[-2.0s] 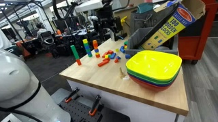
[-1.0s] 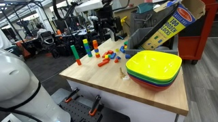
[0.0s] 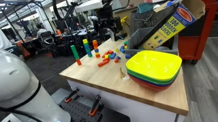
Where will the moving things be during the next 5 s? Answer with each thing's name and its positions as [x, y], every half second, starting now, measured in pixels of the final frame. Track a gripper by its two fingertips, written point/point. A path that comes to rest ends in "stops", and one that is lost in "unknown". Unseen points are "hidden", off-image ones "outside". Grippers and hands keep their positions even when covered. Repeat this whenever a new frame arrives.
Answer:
gripper: [116, 41]/[103, 40] [116, 41]/[103, 40] [114, 43]/[103, 42] [102, 44]/[95, 41] [101, 44]/[98, 41] [108, 46]/[107, 42] [113, 54]/[114, 50] [121, 57]/[122, 52] [123, 58]/[123, 54] [124, 57]/[124, 56] [123, 59]/[124, 56]

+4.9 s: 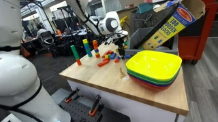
blue cylinder block: [128, 57] [128, 57] [128, 57] [127, 56] [116, 54] [108, 51] [104, 51] [100, 54] [96, 57] [93, 60] [92, 61]
gripper: [123, 59]/[124, 56] [124, 59]/[124, 55] [128, 58]/[128, 55] [126, 57]/[126, 56] [114, 56]/[115, 54] [106, 51]/[107, 50] [101, 52]/[103, 50] [98, 54]/[99, 53] [93, 58]/[95, 56] [91, 61]/[93, 59] [89, 61]/[91, 60]

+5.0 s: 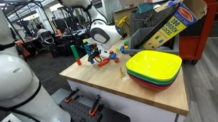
gripper: [89, 61]/[91, 60] [89, 61]/[91, 60] [89, 61]/[92, 59] [92, 63]/[97, 57] [96, 56]/[98, 50] [96, 47]/[94, 43] [99, 40]/[93, 38] [100, 38]/[93, 38] [99, 38]/[92, 38] [99, 41]/[92, 41] [94, 48]/[87, 48]

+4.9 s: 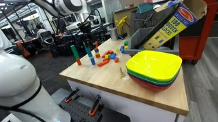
blue cylinder block: [93, 61] [93, 61] [93, 61] [93, 61] [93, 61] [93, 61] [92, 60] [92, 56] [93, 54] [91, 59] [89, 63]
gripper: [95, 48]/[88, 47] [92, 52]/[85, 51] [94, 54]/[86, 53] [96, 57]/[88, 55] [96, 59]/[89, 57] [95, 62]/[90, 60] [93, 60]/[90, 59] [92, 56]/[90, 55] [93, 54]/[91, 54] [91, 58]/[88, 58] [89, 63]/[86, 62]

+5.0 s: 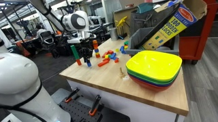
blue cylinder block: [89, 63] [87, 64] [87, 64] [87, 64] [87, 64] [87, 64] [87, 64] [87, 64] [87, 64] [87, 64] [86, 60]
gripper: [89, 63]/[86, 62] [88, 64]/[85, 63] [91, 63]/[84, 60] [95, 63]/[90, 60] [92, 62]/[86, 59] [91, 61]/[85, 58] [90, 62]/[83, 59] [90, 62]/[83, 61] [90, 63]/[84, 61] [89, 64]/[87, 63] [89, 60]/[87, 60]

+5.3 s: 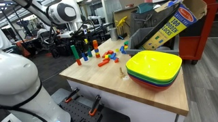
blue cylinder block: [85, 57] [84, 48] [82, 44] [79, 42] [75, 41] [73, 41] [72, 41] stops
gripper: [87, 56]/[84, 56] [86, 47]/[83, 46] [84, 42]/[82, 42] [81, 41]/[79, 41] [77, 40]/[74, 40] [75, 39]/[73, 39] [74, 39]/[72, 39] [73, 39]/[71, 39] stops

